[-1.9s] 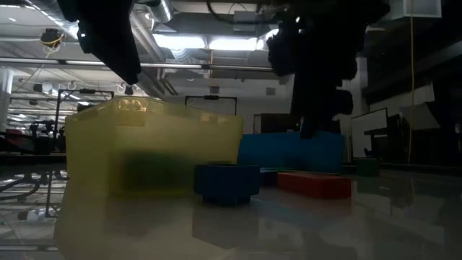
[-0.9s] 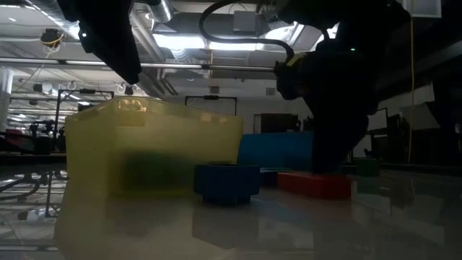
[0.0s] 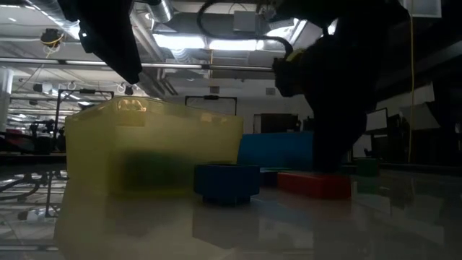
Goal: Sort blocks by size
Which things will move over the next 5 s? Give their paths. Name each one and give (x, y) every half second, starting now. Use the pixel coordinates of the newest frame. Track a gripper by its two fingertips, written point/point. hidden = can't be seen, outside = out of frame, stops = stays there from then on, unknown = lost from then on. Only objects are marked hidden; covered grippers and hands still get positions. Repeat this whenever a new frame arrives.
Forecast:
long flat olive block: (316, 176) (316, 176) (316, 176) (306, 162) (281, 127) (256, 92) hidden hidden hidden hidden hidden
robot's left gripper: (137, 82)/(139, 74) (137, 82)/(139, 74) (137, 82)/(139, 74) (133, 80)/(134, 72) (118, 64)/(118, 52) (92, 47)/(92, 30) (65, 43)/(63, 22) outside outside outside outside
robot's right gripper: (309, 175)/(316, 179) (314, 167)/(319, 171) (316, 177)/(320, 176) (317, 195)/(319, 192) (291, 113)/(292, 115) (270, 102)/(270, 99) (285, 127)/(287, 123) (291, 134)/(293, 130) stops

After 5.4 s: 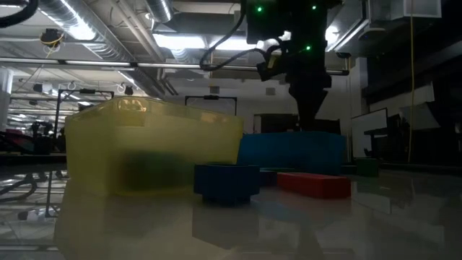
green block: (279, 174) (279, 174) (279, 174) (279, 174) (279, 174) (279, 174) (279, 174) (279, 174) (280, 174) (287, 136) (290, 122)
robot's left gripper: outside outside outside (271, 83)/(277, 79) (263, 104)/(273, 97) (242, 72)/(250, 65) (228, 66)/(233, 59) (218, 64)/(222, 55) (212, 55)/(214, 45) (193, 52)/(194, 39) (172, 54)/(170, 40)
robot's right gripper: (302, 133)/(302, 128) (306, 88)/(306, 84) (333, 93)/(333, 92) (354, 111)/(345, 111) (330, 94)/(316, 97) (298, 115)/(282, 112) (268, 163)/(257, 157) (273, 187)/(261, 178) (283, 187)/(274, 183) (297, 136)/(287, 135) (299, 121)/(291, 114)

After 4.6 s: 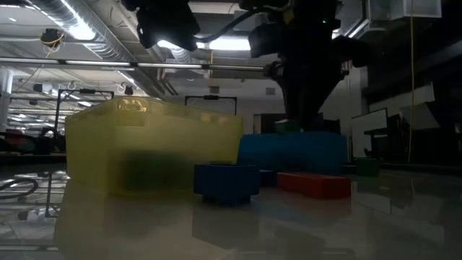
robot's left gripper: (189, 51)/(190, 38) (164, 53)/(162, 38) (11, 38)/outside (67, 49)/(64, 26) (177, 36)/(178, 14) outside (305, 45)/(293, 32) (277, 74)/(262, 64) outside (185, 19)/(175, 12) (172, 66)/(160, 65)
robot's right gripper: (297, 130)/(288, 128) (300, 123)/(292, 116) (298, 124)/(292, 116) (298, 125)/(291, 118) (313, 116)/(305, 109) (317, 71)/(314, 71) (321, 48)/(320, 53) (311, 46)/(312, 53) (325, 43)/(319, 64) (297, 62)/(303, 92) (288, 139)/(313, 158)

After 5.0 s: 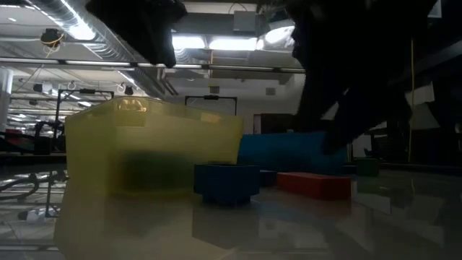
long red block: (314, 185) (314, 185) (320, 185) (309, 124) hidden hidden hidden hidden hidden hidden hidden
robot's left gripper: (172, 66)/(160, 65) (172, 79)/(160, 80) (173, 79)/(161, 79) (173, 75)/(162, 75) (168, 25)/(159, 18) (157, 27)/(146, 22) (155, 31)/(145, 27) stops
robot's right gripper: (288, 139)/(313, 158) (274, 180)/(301, 193) (297, 206)/(312, 205) (292, 143)/(300, 142) (290, 105)/(294, 98) (283, 118)/(291, 112) (252, 111)/(260, 109) (242, 147)/(253, 145) (244, 163)/(256, 160) (243, 174)/(255, 169) (247, 175)/(252, 173)

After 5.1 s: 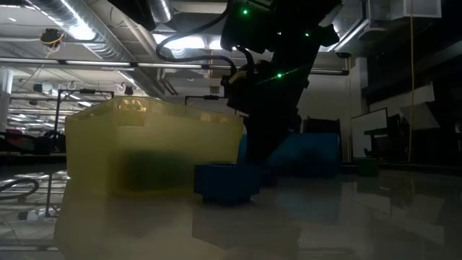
long dark blue block: hidden hidden hidden hidden (260, 136) (269, 123) (279, 110) (285, 100) (278, 114) (269, 153) (269, 156)
robot's left gripper: (153, 30)/(144, 24) (152, 30)/(144, 24) (152, 30)/(144, 24) (152, 30)/(144, 24) (152, 31)/(144, 24) (33, 31)/(26, 15) outside outside outside outside outside
robot's right gripper: (247, 174)/(253, 172) (251, 180)/(257, 180) (253, 183)/(263, 183) (255, 183)/(260, 183) (262, 142)/(266, 144) (288, 100)/(290, 99) (302, 106)/(302, 104) (301, 107)/(300, 104) (288, 103)/(288, 101) (286, 103)/(286, 99) (281, 101)/(282, 97)

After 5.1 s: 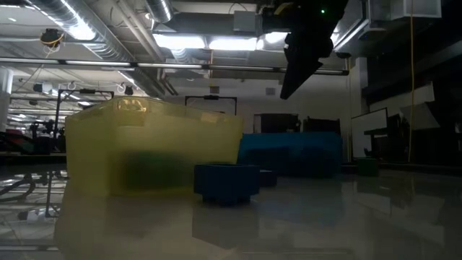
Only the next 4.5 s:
small green block: hidden hidden hidden hidden hidden hidden (83, 25) (182, 59) (271, 103) (262, 129)
robot's left gripper: outside outside outside outside outside outside outside (288, 41)/(292, 30) (281, 97)/(289, 94) (277, 112)/(288, 109)
robot's right gripper: (280, 101)/(282, 97) (280, 101)/(282, 97) (281, 102)/(283, 100) (284, 102)/(284, 100) (309, 103)/(306, 99) (317, 78)/(315, 75) (333, 119)/(329, 119) (353, 134)/(346, 130) (371, 151)/(366, 149) (359, 154)/(357, 152)

